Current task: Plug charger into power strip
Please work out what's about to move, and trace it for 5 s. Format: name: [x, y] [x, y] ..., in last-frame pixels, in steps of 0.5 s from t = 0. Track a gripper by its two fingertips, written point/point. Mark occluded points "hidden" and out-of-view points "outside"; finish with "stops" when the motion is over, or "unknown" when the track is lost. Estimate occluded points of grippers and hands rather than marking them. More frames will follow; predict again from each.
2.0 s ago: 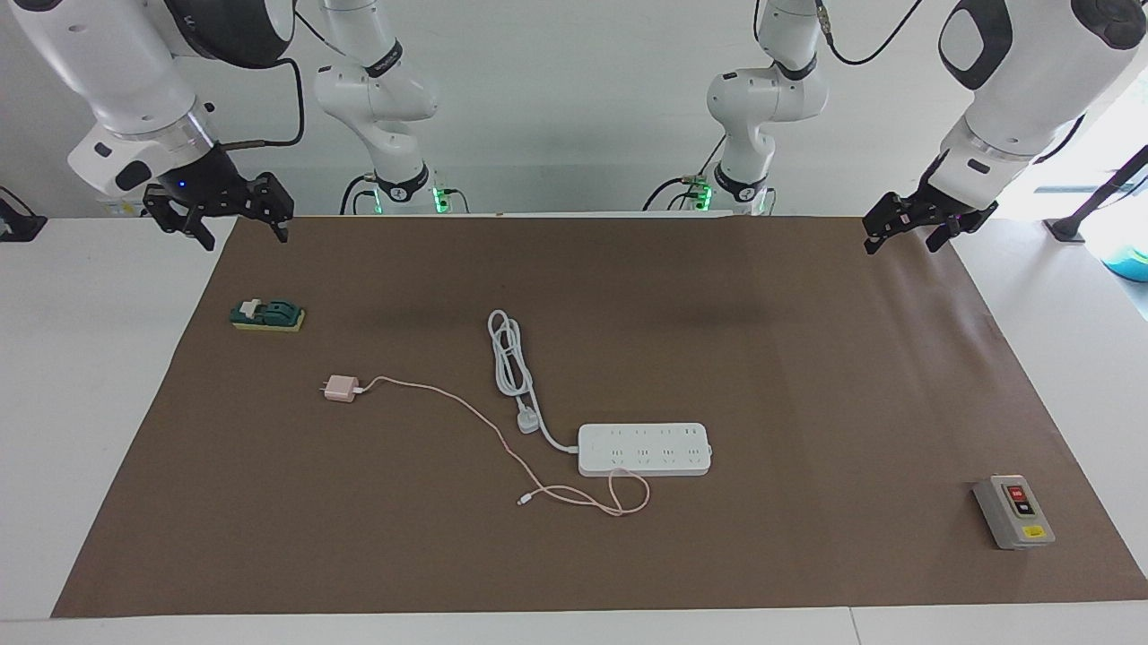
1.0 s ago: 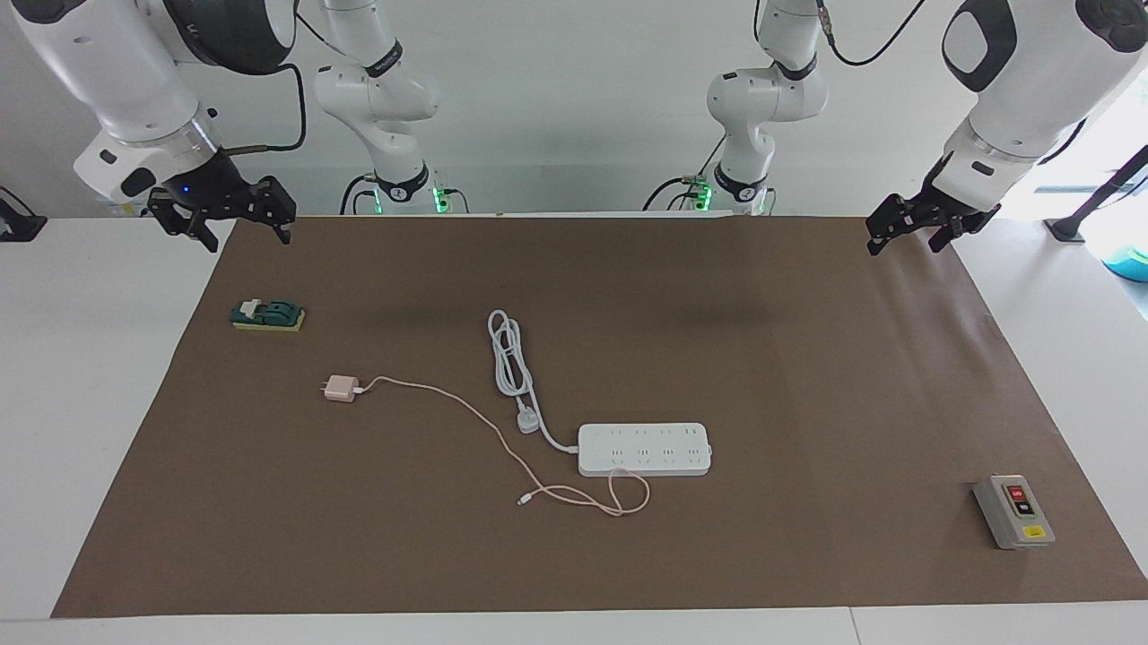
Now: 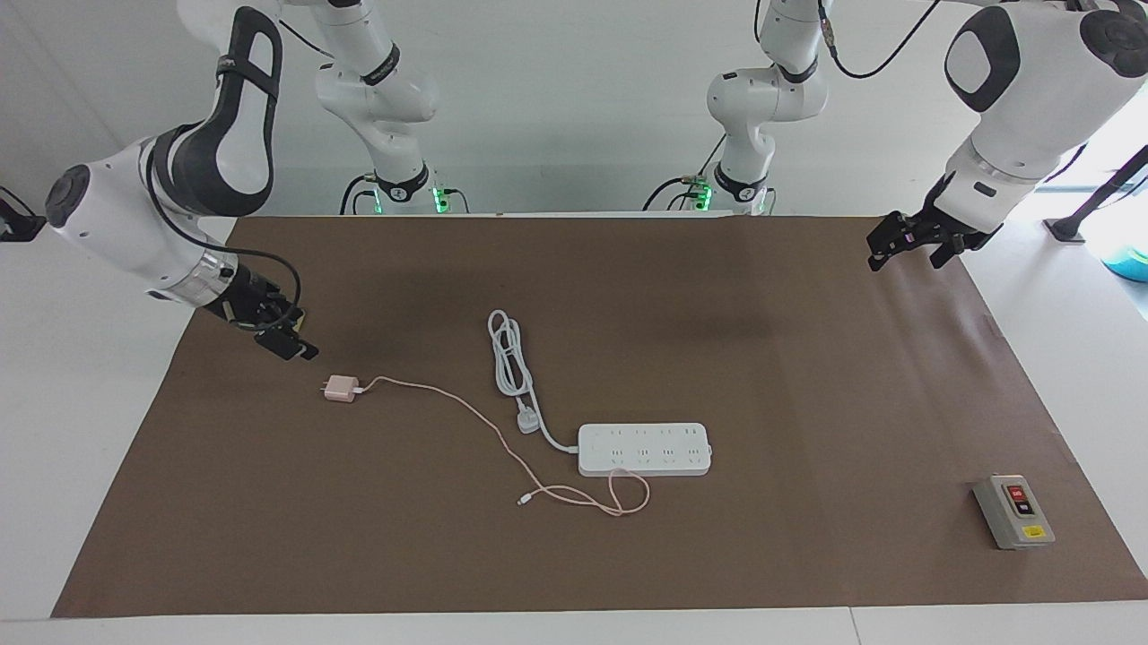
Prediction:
pink charger with cable: [341, 389] [341, 389] [341, 389] [341, 389] [341, 388] [344, 386] [352, 385] [415, 360] [464, 340] [536, 327] [599, 337]
robot's left gripper: [877, 265]/[934, 262] [831, 281]/[886, 285] [762, 285]/[806, 302] [734, 282]/[753, 310] [715, 304]/[718, 334] [707, 303]/[709, 334] [702, 311]/[699, 342] [652, 344]/[646, 374] [640, 359]/[634, 393] stops
robot's right gripper: [301, 321]/[313, 357] [326, 346]/[322, 390] [338, 353]/[334, 397] [336, 363]/[331, 407] [341, 368]/[337, 408] [345, 378]/[343, 399] [356, 379]/[356, 400] [413, 353]/[415, 375] [489, 327]/[493, 350] [552, 314]/[559, 336] [588, 337]/[596, 359]

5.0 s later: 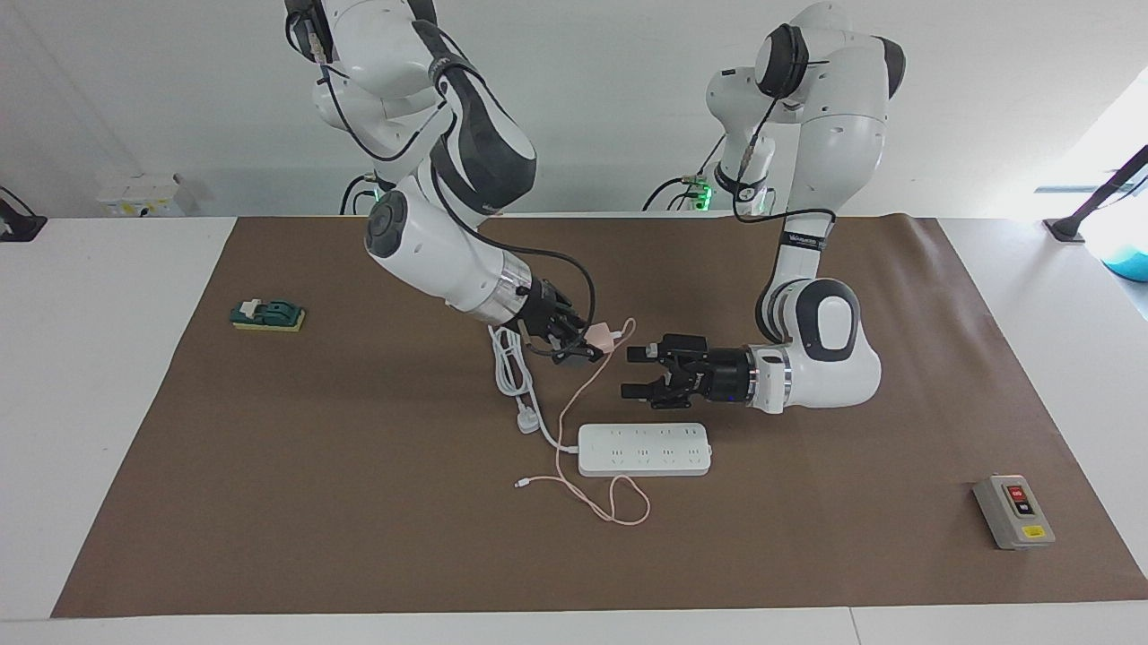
pink charger with cable: [599, 337] [611, 362] [621, 369] [627, 370] [634, 368] stops
robot's left gripper: [632, 355]/[626, 390] [642, 336]/[636, 372] [646, 338]/[640, 374] [646, 338]/[639, 374] [644, 338]/[638, 373] [650, 352]/[643, 386] [654, 338]/[647, 372] [656, 328]/[650, 362] [664, 337]/[656, 370] [655, 342]/[649, 374] [655, 345]/[650, 378]
robot's right gripper: [588, 336]/[596, 358] [597, 362]/[606, 384] [606, 364]/[615, 387] [614, 364]/[622, 389] [624, 359]/[632, 383] stops

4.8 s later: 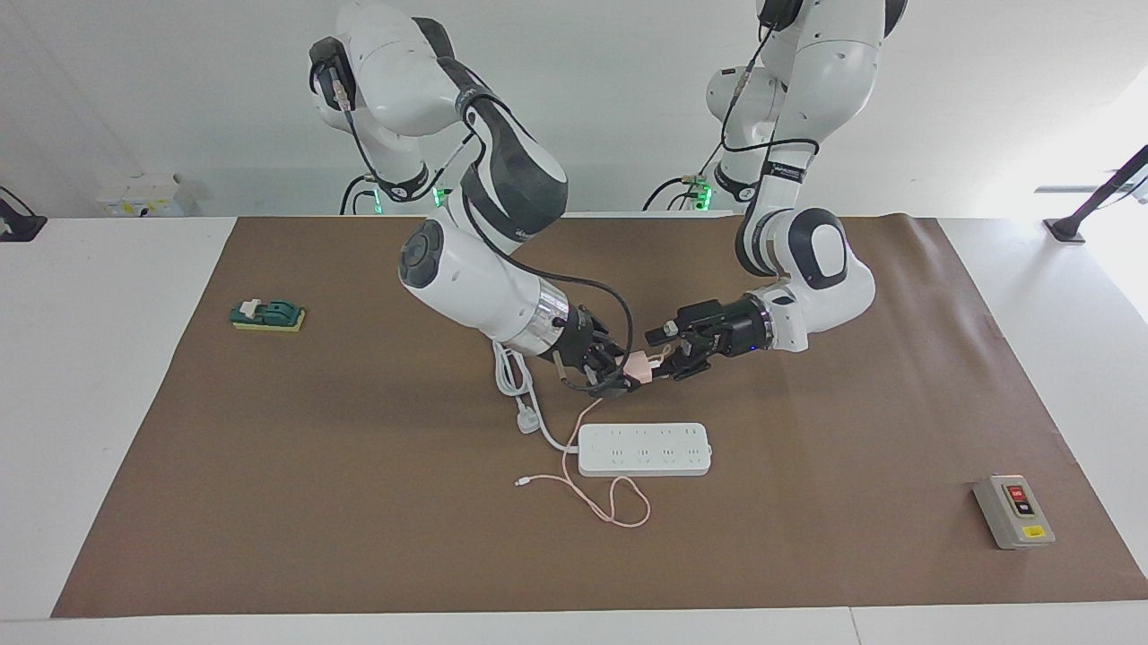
pink charger with cable: [637, 367] [637, 367] [637, 367] [637, 367] [637, 367] [637, 367] [642, 364] [676, 354] [744, 329] [799, 300] [846, 294]
robot's left gripper: [653, 343]/[649, 375] [655, 348]/[650, 380] [654, 350]/[650, 381] [651, 358]/[647, 388] [637, 363]/[637, 385] [649, 367]/[648, 377] [649, 366]/[649, 377] [674, 358]/[677, 367] [766, 318]/[776, 323] [818, 287]/[832, 288] [850, 290]/[866, 290]
robot's right gripper: [624, 361]/[632, 385] [624, 361]/[632, 385] [624, 361]/[632, 385] [624, 361]/[632, 385] [624, 361]/[632, 385] [626, 359]/[634, 384] [625, 359]/[634, 384] [601, 357]/[613, 407] [532, 364]/[534, 419] [459, 344]/[468, 395] [382, 331]/[412, 368]

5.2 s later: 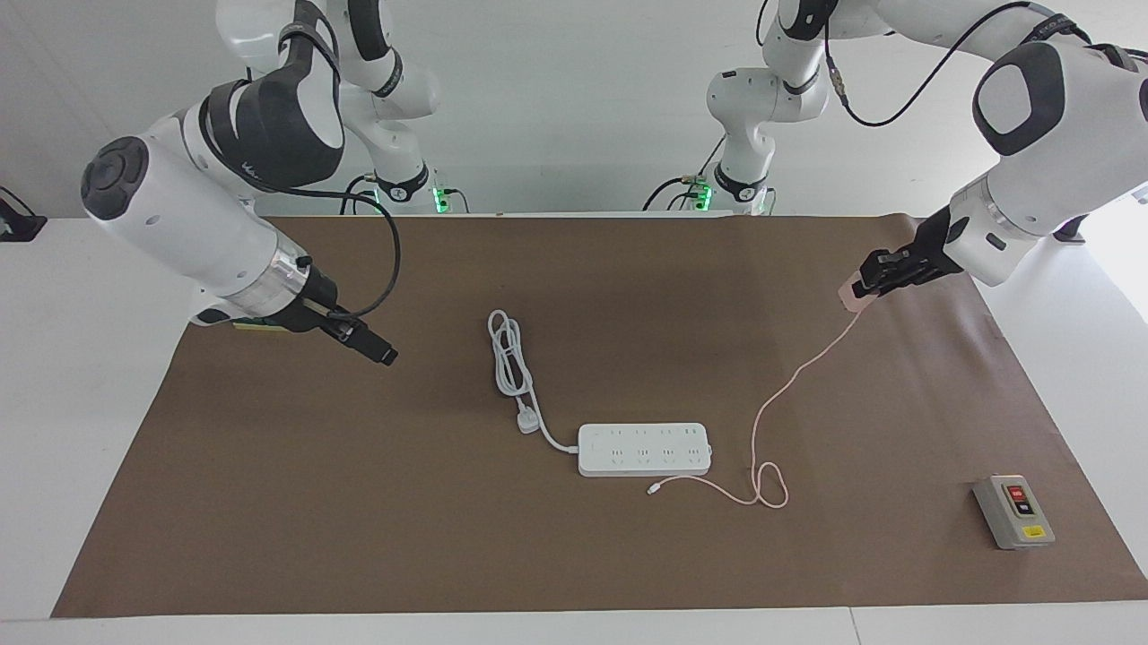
pink charger with cable: [857, 294] [874, 294] [904, 299] [925, 307] [927, 314] [905, 324] [829, 374] [805, 392] [739, 407] [717, 423] [709, 421]
robot's left gripper: [857, 290]/[874, 290] [873, 290]/[891, 288] [904, 295]/[922, 292] [925, 300]/[942, 296] [934, 314]/[947, 304] [899, 334]/[906, 319] [836, 380]/[838, 362] [805, 403]/[802, 385] [747, 414]/[746, 396] [730, 429]/[727, 411] [719, 427]/[716, 410]
robot's right gripper: [353, 330]/[392, 357] [271, 330]/[333, 334] [228, 289]/[298, 282] [235, 232]/[301, 225] [226, 243]/[292, 237] stops

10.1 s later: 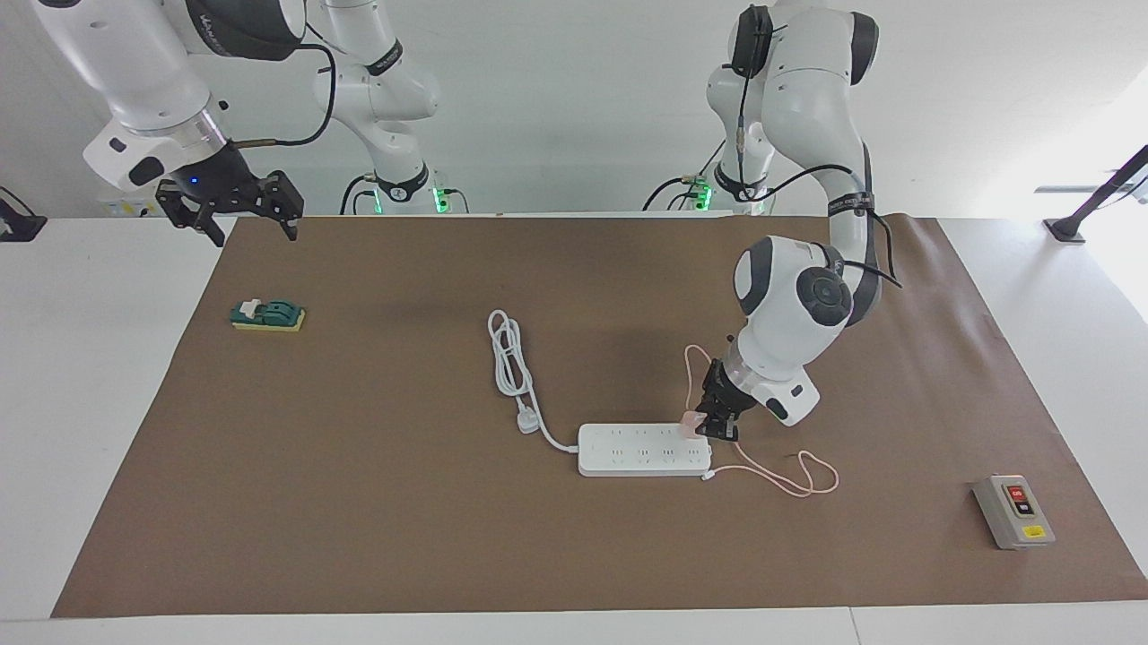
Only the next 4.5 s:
robot's left gripper: [703, 431]/[702, 414] [703, 432]/[700, 415] [702, 431]/[699, 415] [701, 432]/[698, 415] [702, 431]/[699, 415] [781, 431]/[762, 382] [839, 401]/[837, 355] [878, 335]/[905, 301] [866, 326]/[907, 302] [850, 318]/[902, 308]

